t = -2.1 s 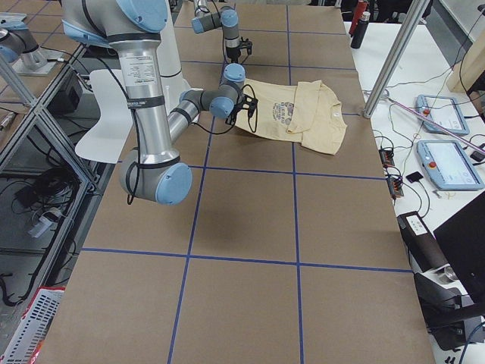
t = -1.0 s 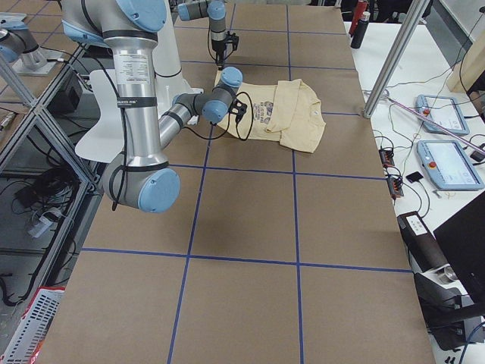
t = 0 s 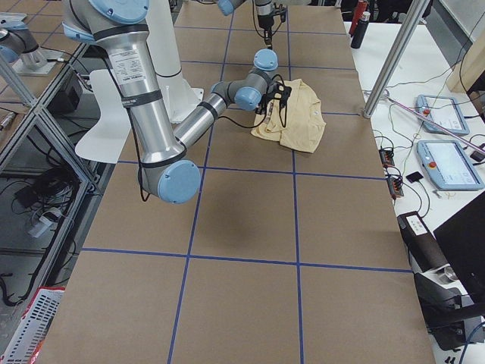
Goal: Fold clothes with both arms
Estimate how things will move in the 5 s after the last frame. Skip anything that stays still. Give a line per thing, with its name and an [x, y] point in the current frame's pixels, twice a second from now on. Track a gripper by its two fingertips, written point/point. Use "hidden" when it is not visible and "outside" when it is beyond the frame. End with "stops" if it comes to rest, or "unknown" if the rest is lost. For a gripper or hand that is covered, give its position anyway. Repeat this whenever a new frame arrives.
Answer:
robot's left gripper: [272, 51]/[272, 51] [293, 57]/[293, 57] [300, 62]/[300, 62] [305, 68]/[305, 69] [305, 77]/[305, 77] [301, 82]/[301, 82] [302, 81]/[302, 81] [304, 80]/[304, 80] [304, 77]/[305, 82] [304, 71]/[305, 78] [301, 64]/[302, 71]
robot's right gripper: [265, 113]/[265, 113] [294, 116]/[294, 116] [308, 123]/[308, 123] [314, 130]/[314, 130] [310, 127]/[310, 127] [307, 131]/[307, 131] [309, 133]/[309, 133] [310, 134]/[310, 135] [313, 129]/[310, 139] [310, 122]/[306, 138] [288, 123]/[282, 138]

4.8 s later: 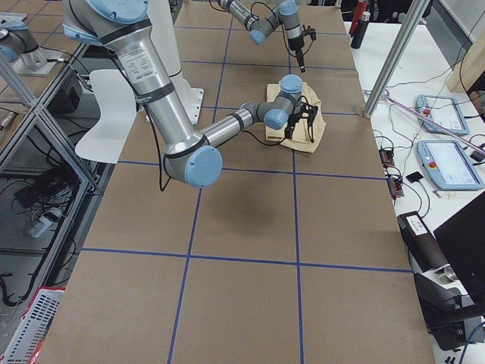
pale yellow T-shirt: [295, 115] [295, 115] [295, 115] [295, 115] [293, 115] [287, 114] [283, 114] stops
robot's right gripper: [296, 123]/[290, 138] [278, 126]/[271, 140] [275, 128]/[268, 140] [272, 134]/[270, 137] [269, 133]/[269, 133] [254, 120]/[254, 120] [248, 119]/[248, 119] [248, 118]/[247, 121] [249, 113]/[243, 125] [247, 117]/[241, 129] [246, 119]/[240, 131]

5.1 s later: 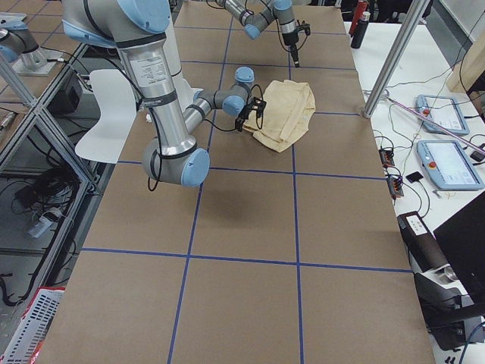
pale yellow T-shirt: [281, 115] [281, 115] [281, 115] [277, 115] [270, 114] [261, 114] [251, 113] stops
robot's left gripper: [297, 62]/[298, 68] [297, 62]/[298, 68] [297, 62]/[298, 68] [297, 62]/[298, 68] [297, 62]/[298, 68] [296, 61]/[297, 68] [296, 61]/[297, 68] [294, 60]/[295, 66] [279, 68]/[280, 73] [266, 79]/[268, 84] [265, 81]/[267, 87]
robot's right gripper: [246, 119]/[240, 131] [244, 123]/[241, 130] [243, 126]/[243, 126] [241, 122]/[241, 122] [226, 115]/[226, 115] [211, 103]/[211, 104] [206, 99]/[206, 100] [219, 96]/[214, 104] [247, 93]/[239, 106] [262, 95]/[255, 109] [264, 96]/[256, 110]

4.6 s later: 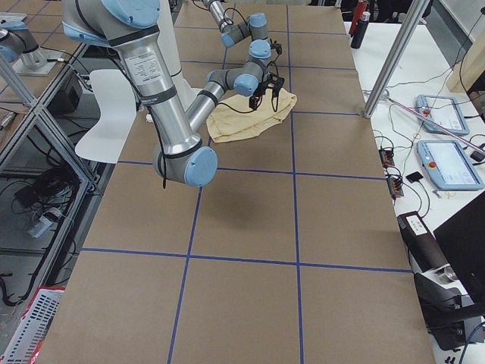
pale yellow T-shirt: [248, 114] [248, 114] [248, 114] [248, 114] [248, 114] [248, 114] [249, 114] [255, 111] [261, 108] [264, 108] [266, 108]
robot's left gripper: [266, 79]/[268, 85] [265, 81]/[267, 87] [266, 83]/[267, 88] [266, 84]/[267, 88] [266, 85]/[267, 89] [267, 87]/[267, 87] [269, 85]/[269, 85] [278, 85]/[278, 85] [292, 86]/[292, 86] [302, 91]/[302, 91] [306, 91]/[307, 92]
robot's right gripper: [263, 95]/[255, 109] [264, 96]/[256, 110] [264, 96]/[257, 111] [265, 96]/[257, 111] [265, 97]/[257, 111] [266, 97]/[258, 111] [267, 98]/[259, 112] [268, 100]/[260, 114] stops

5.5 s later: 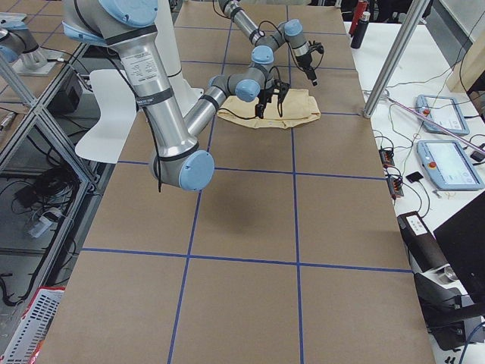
robot's left gripper: [311, 80]/[315, 86] [305, 66]/[308, 71] [299, 57]/[300, 62] [297, 56]/[298, 61] stops
robot's right gripper: [269, 103]/[262, 118] [266, 101]/[261, 115] [255, 102]/[253, 115] [248, 102]/[248, 113] [242, 109]/[243, 119] [240, 114]/[241, 122] [239, 116]/[241, 124] [239, 111]/[241, 120] [235, 110]/[237, 119] [232, 114]/[234, 122] [232, 117]/[234, 126]

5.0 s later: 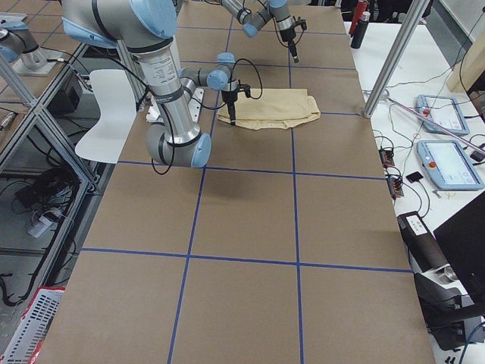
robot's right gripper: [232, 117]/[234, 126] [235, 118]/[237, 127] [239, 119]/[241, 128] [239, 126]/[241, 135] [240, 123]/[242, 133] [253, 110]/[258, 120] [265, 103]/[271, 112] [270, 108]/[275, 114] [272, 110]/[277, 116] [269, 112]/[273, 117] [268, 114]/[271, 117]

